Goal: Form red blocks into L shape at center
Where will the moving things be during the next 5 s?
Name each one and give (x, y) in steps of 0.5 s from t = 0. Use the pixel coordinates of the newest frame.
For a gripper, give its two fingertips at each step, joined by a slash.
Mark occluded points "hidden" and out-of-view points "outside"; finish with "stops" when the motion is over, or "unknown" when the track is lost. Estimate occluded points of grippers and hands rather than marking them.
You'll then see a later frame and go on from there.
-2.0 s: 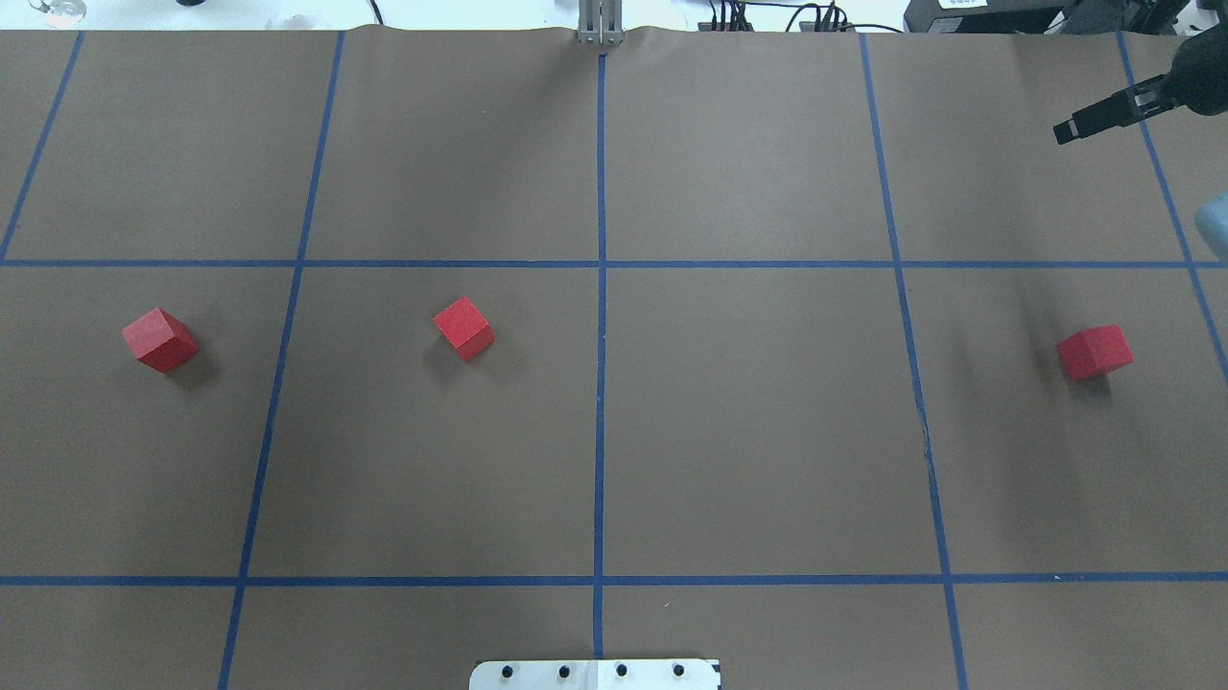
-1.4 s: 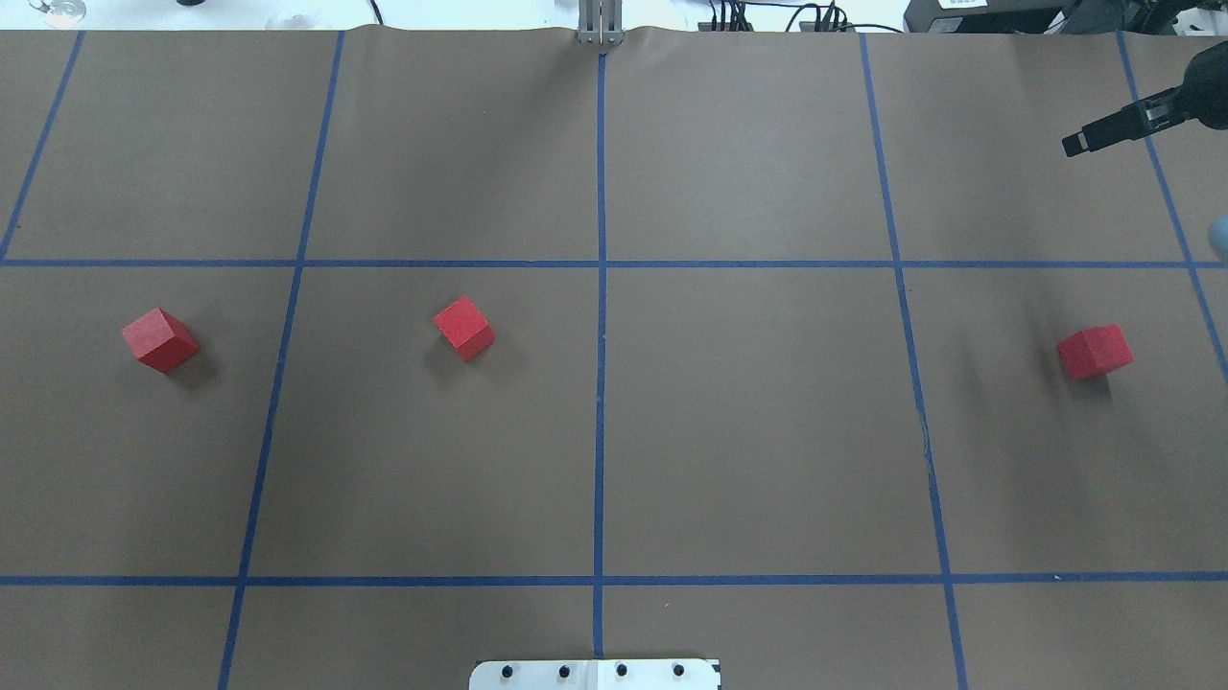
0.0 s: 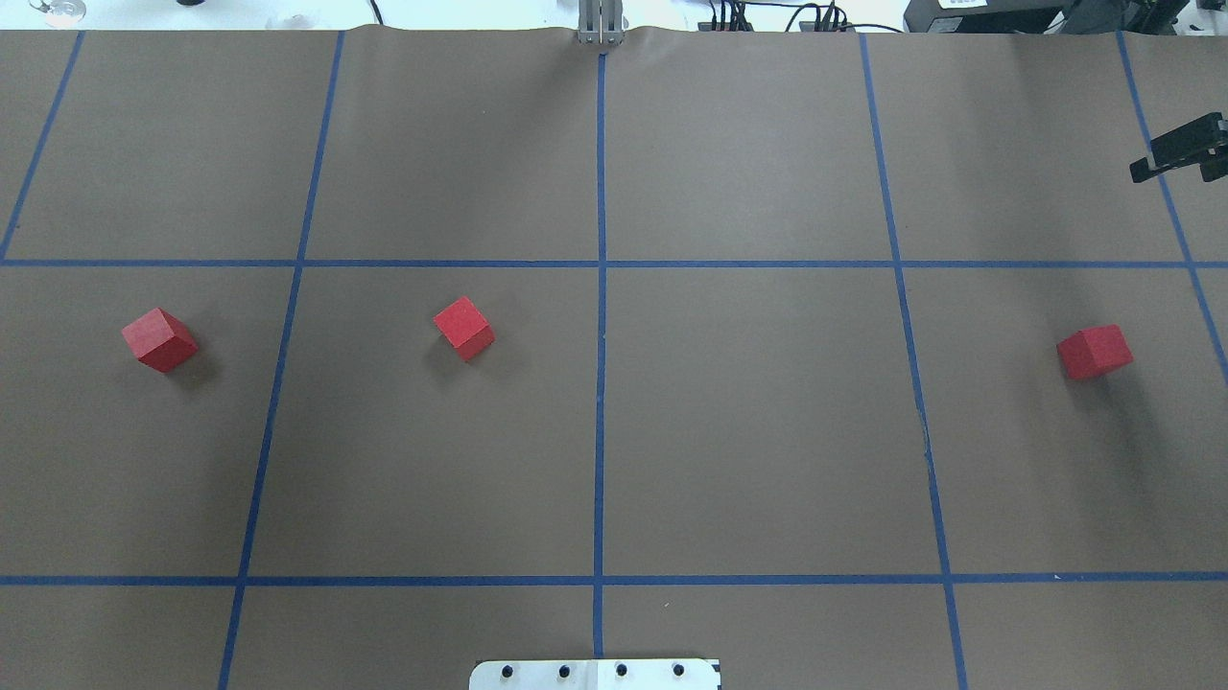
red cube block: (1096, 353) (1096, 353) (1096, 353) (1096, 353) (1096, 353) (1096, 353) (1096, 353) (1007, 341) (888, 325) (769, 309) (649, 335)
robot's right gripper: (1153, 184)/(1220, 185) (1168, 231)/outside (1164, 288)/outside (1130, 325)/(1193, 306) (1096, 337)/(1158, 321) (1071, 349)/(1133, 334) (1071, 358)/(1131, 342) (1077, 357)/(1112, 348) (966, 307)/(1003, 303) (746, 303)/(786, 305) (611, 341)/(653, 344)

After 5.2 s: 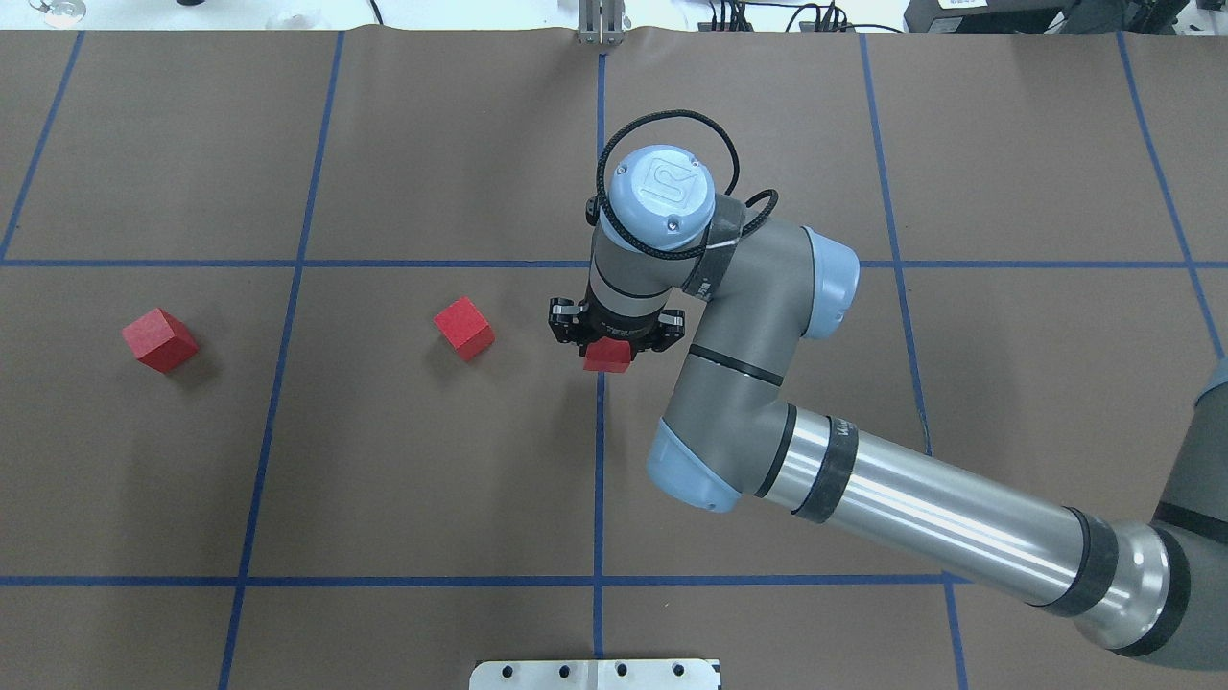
red cube block: (608, 349) (593, 377) (596, 391) stops
robot's left gripper: outside outside outside outside outside outside (121, 274)/(197, 238) (312, 357)/(381, 309) (411, 358)/(471, 309) (422, 346)/(482, 301) (429, 337)/(488, 296)
robot's right gripper: (590, 350)/(632, 353) (571, 381)/(612, 384) (576, 394)/(616, 398) (582, 396)/(622, 400) (570, 397)/(638, 402) (575, 372)/(648, 380) (681, 312)/(755, 325) (762, 291)/(836, 305) (775, 293)/(850, 308) stops

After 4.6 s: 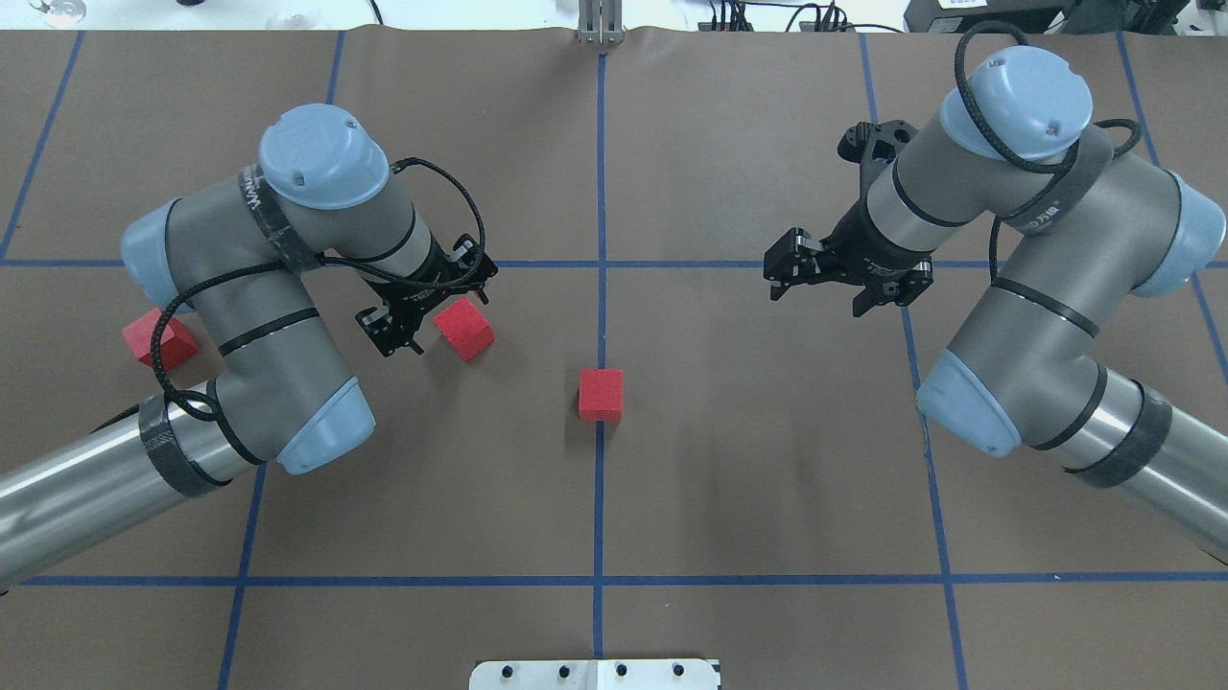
red cube block: (464, 328) (464, 328) (465, 329) (477, 325) (520, 306) (563, 302) (587, 327) (599, 344) (602, 352) stops
robot's left gripper: (426, 345)/(485, 301) (430, 335)/(488, 294) (433, 335)/(490, 295) (450, 336)/(487, 311) (502, 304)/(540, 289) (547, 295)/(586, 292) (571, 320)/(610, 321) (582, 341)/(622, 343) (585, 353)/(625, 355) stops

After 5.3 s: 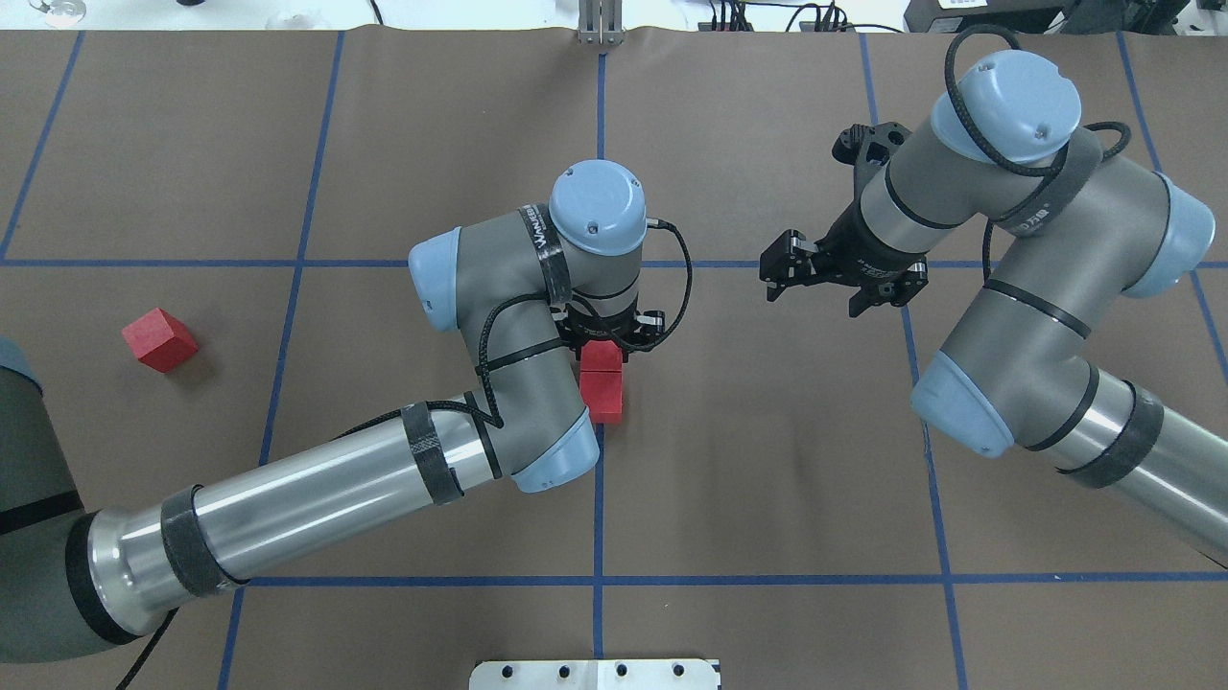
robot's left gripper: (583, 354)/(622, 356) (567, 355)/(626, 358) (566, 344)/(636, 347) (522, 320)/(597, 323) (316, 323)/(392, 332) (153, 339)/(234, 331) (119, 364)/(197, 333) (112, 372)/(185, 337) (124, 365)/(195, 331) (136, 348)/(205, 315) (125, 339)/(187, 310)
robot's right gripper: (773, 295)/(848, 309) (773, 296)/(848, 310) (773, 297)/(848, 310) (776, 296)/(851, 309) (780, 294)/(855, 308) (794, 292)/(869, 306) stops

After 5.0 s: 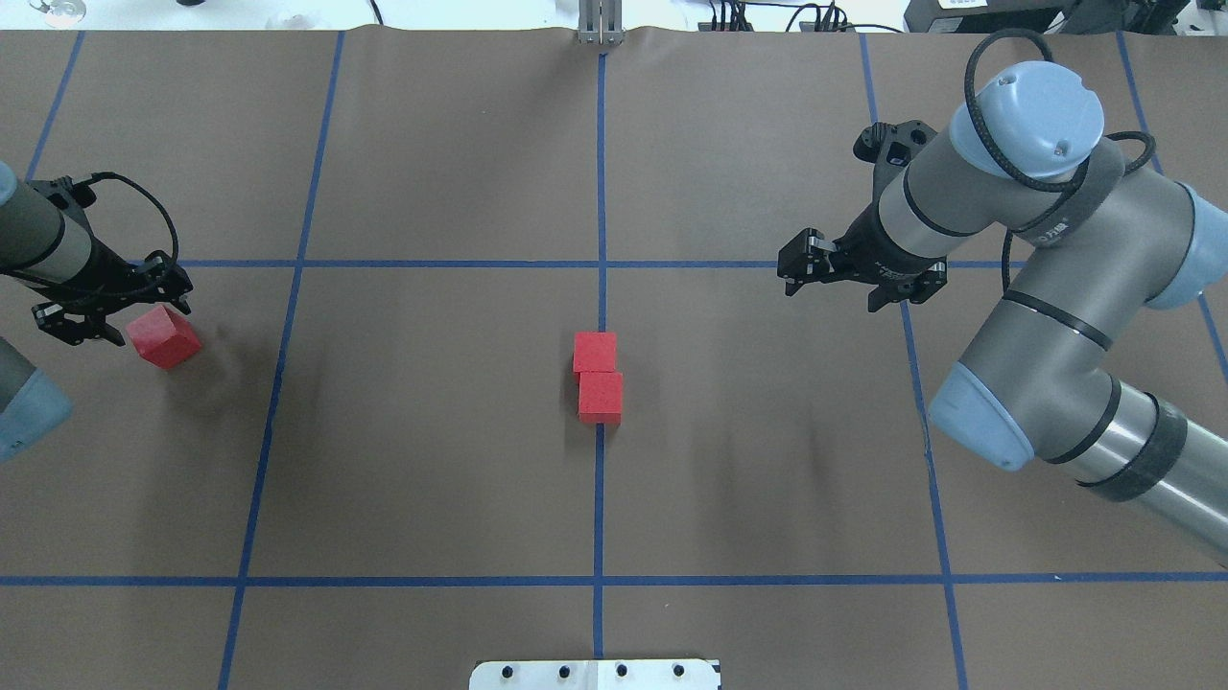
red cube block: (165, 335) (167, 337) (206, 322) (251, 305) (387, 320) (476, 323) (515, 336) (540, 346) (545, 348) stops
robot's left gripper: (125, 339)/(187, 310) (138, 333)/(179, 314) (143, 316)/(183, 296) (224, 311)/(263, 282) (367, 326)/(397, 293) (459, 343)/(473, 306) (504, 357)/(510, 320) (521, 367)/(525, 330) (529, 366)/(533, 328) stops

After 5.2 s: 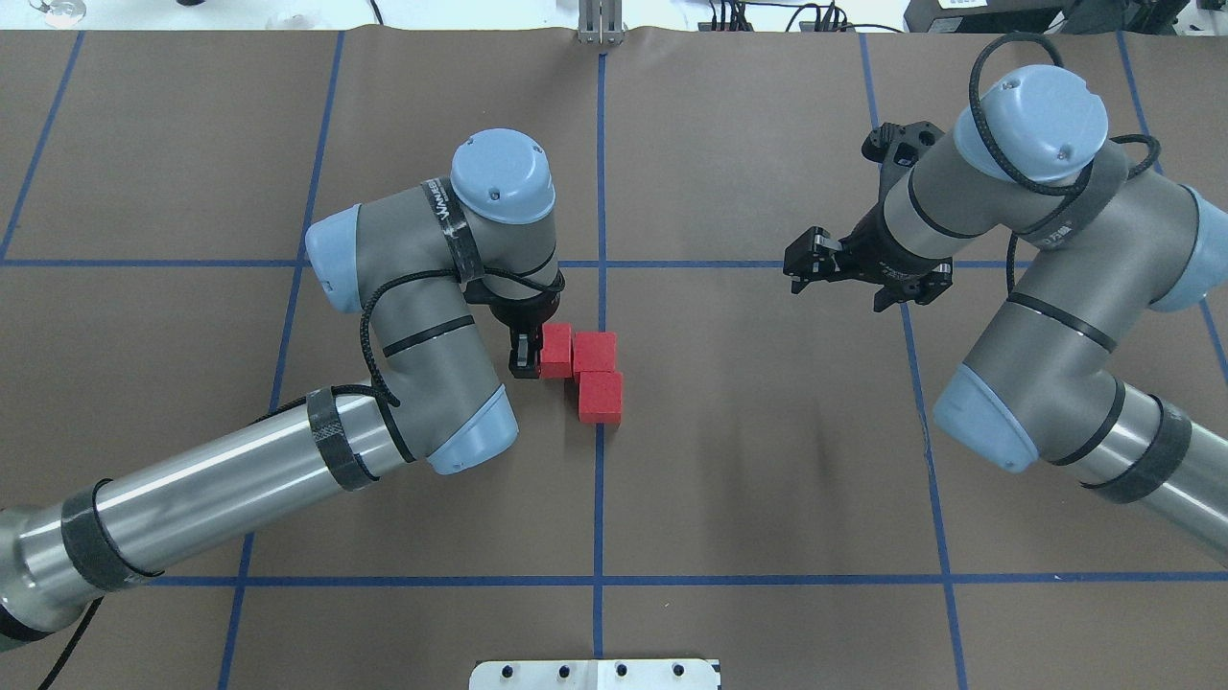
robot's left gripper: (533, 370)/(536, 333) (537, 372)/(541, 335) (539, 373)/(543, 335) (537, 383)/(544, 319) (534, 377)/(542, 312) (517, 388)/(526, 324) (516, 405)/(525, 341) (517, 420)/(527, 356) (520, 436)/(530, 371) (520, 438)/(531, 373) (493, 446)/(513, 379)

